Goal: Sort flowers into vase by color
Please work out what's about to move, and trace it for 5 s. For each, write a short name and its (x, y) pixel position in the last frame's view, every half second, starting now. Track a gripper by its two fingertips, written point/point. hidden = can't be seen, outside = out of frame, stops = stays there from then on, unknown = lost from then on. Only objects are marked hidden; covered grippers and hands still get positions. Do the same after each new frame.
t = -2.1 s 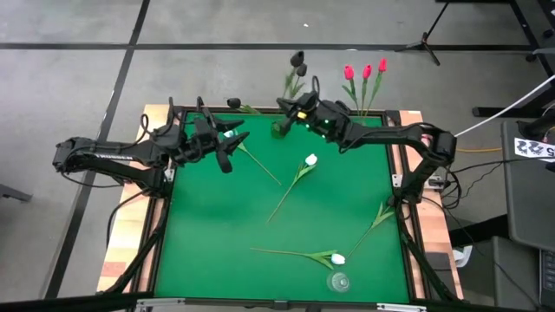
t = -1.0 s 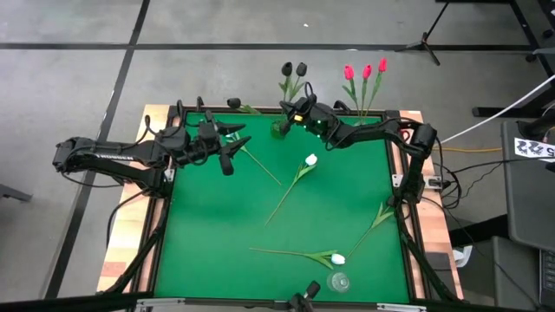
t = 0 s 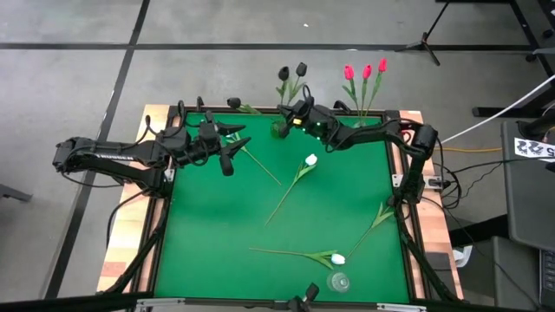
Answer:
black tulip: (284, 89) (284, 89) (284, 89) (282, 89) (282, 90) (282, 94) (284, 94) (293, 98) (295, 99) (295, 101) (299, 103)
robot's right gripper: (279, 105)/(279, 105) (280, 105)/(280, 105) (280, 104)/(280, 104) (279, 106)/(279, 106) (279, 109)/(280, 109) (278, 115)/(279, 114) (278, 116)/(281, 114) (276, 118)/(283, 112) (273, 113)/(280, 107) (273, 109)/(281, 101) (279, 111)/(287, 102)

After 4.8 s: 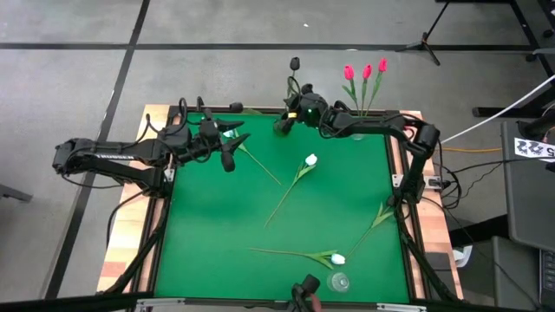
white tulip: (245, 150) (245, 150) (245, 150) (245, 150) (245, 150) (245, 150) (244, 150) (242, 152) (245, 160) (259, 178) (270, 182)
robot's left gripper: (245, 123)/(250, 134) (245, 123)/(250, 134) (245, 123)/(250, 134) (246, 143)/(250, 152) (258, 161)/(258, 172) (252, 152)/(252, 161) (250, 151)/(250, 160) (245, 151)/(244, 156) (250, 160)/(250, 160) (263, 177)/(263, 177) (271, 181)/(271, 181)
robot's right gripper: (277, 109)/(284, 100) (282, 115)/(289, 107) (291, 125)/(296, 116) (306, 127)/(311, 117) (324, 132)/(330, 122) (331, 136)/(336, 125) (333, 138)/(338, 126) (332, 140)/(336, 129) (329, 141)/(334, 129) (324, 148)/(327, 137) (297, 180)/(298, 168)

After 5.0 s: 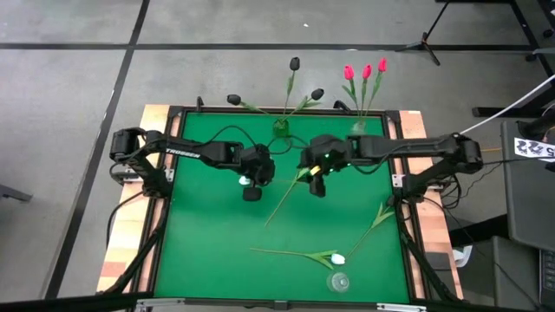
white tulip: (270, 182) (276, 188) (279, 191) (278, 190) (278, 190) (278, 189) (279, 190) (277, 142) (299, 178) (321, 214) (344, 244)
robot's left gripper: (271, 181)/(271, 181) (274, 180)/(273, 185) (263, 177)/(263, 187) (248, 155)/(251, 167) (245, 157)/(247, 168) (244, 156)/(247, 168) (244, 157)/(247, 168) (240, 152)/(243, 164) (237, 144)/(240, 157) stops
robot's right gripper: (297, 180)/(298, 168) (294, 184)/(295, 172) (286, 190)/(287, 177) (279, 197)/(281, 184) (279, 194)/(282, 182) (281, 194)/(283, 187) (282, 192)/(282, 192) (283, 152)/(283, 152) (330, 167)/(330, 167) (334, 230)/(334, 230) (343, 240)/(343, 240)

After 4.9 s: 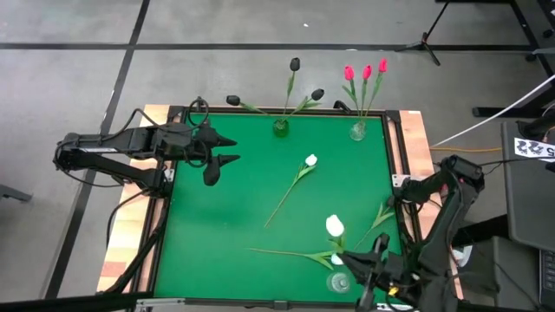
white tulip: (338, 243) (367, 250) (396, 257) (394, 260) (360, 260) (352, 263) (344, 263) (340, 263) (352, 265) (360, 262) (360, 263)
robot's right gripper: (337, 250)/(337, 249) (373, 245)/(373, 245) (381, 241)/(381, 241) (384, 270)/(384, 270) (353, 266)/(353, 266) (346, 269)/(346, 268) (341, 269)/(340, 268) (339, 270)/(339, 269) (350, 272)/(350, 267) (351, 265)/(351, 260) (358, 267)/(359, 257)

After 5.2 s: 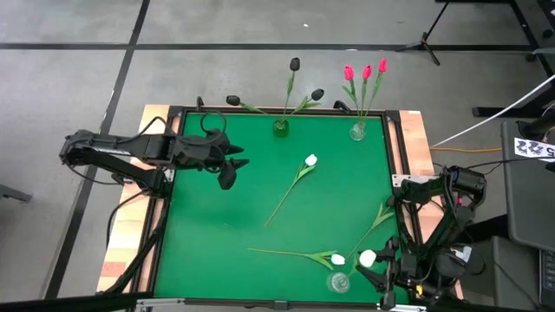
white tulip: (297, 179) (297, 179) (297, 179) (297, 179) (297, 179) (297, 179) (297, 179) (297, 179) (296, 179) (299, 178) (306, 160)
robot's left gripper: (244, 151)/(249, 161) (254, 164)/(257, 175) (254, 166)/(257, 177) (252, 161)/(255, 172) (251, 151)/(256, 161) (271, 160)/(278, 169) (290, 172)/(296, 181) (290, 182)/(297, 191) (289, 187)/(291, 190) (293, 186)/(293, 186) (302, 167)/(302, 167)
robot's right gripper: (357, 267)/(358, 253) (369, 260)/(369, 244) (376, 254)/(376, 238) (382, 242)/(383, 225) (371, 206)/(375, 192) (372, 203)/(376, 189) (372, 203)/(376, 189) (369, 209)/(374, 195) (368, 212)/(372, 198) (368, 212)/(372, 198) (380, 226)/(379, 208)

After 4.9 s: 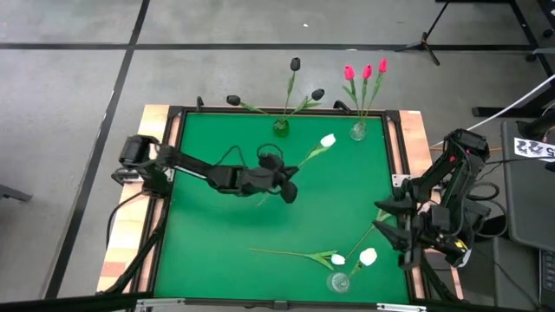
white tulip: (306, 159) (304, 160) (315, 196) (327, 221) (336, 205) (337, 203) (342, 196) (347, 195) (372, 189) (405, 192) (421, 232)
robot's left gripper: (298, 170)/(298, 170) (295, 179)/(295, 179) (299, 215)/(299, 215) (320, 235)/(320, 235) (325, 218)/(325, 219) (329, 214)/(328, 214) (331, 208)/(331, 209) (330, 212)/(330, 213) (334, 219)/(334, 220) (331, 220)/(328, 235) (312, 209)/(308, 225)
robot's right gripper: (374, 221)/(375, 204) (388, 235)/(385, 215) (385, 232)/(383, 213) (387, 221)/(390, 202) (351, 241)/(350, 215) (322, 231)/(320, 208) (317, 224)/(317, 205) (315, 216)/(315, 207) (320, 214)/(320, 214) (357, 211)/(357, 210) (377, 257)/(377, 257)

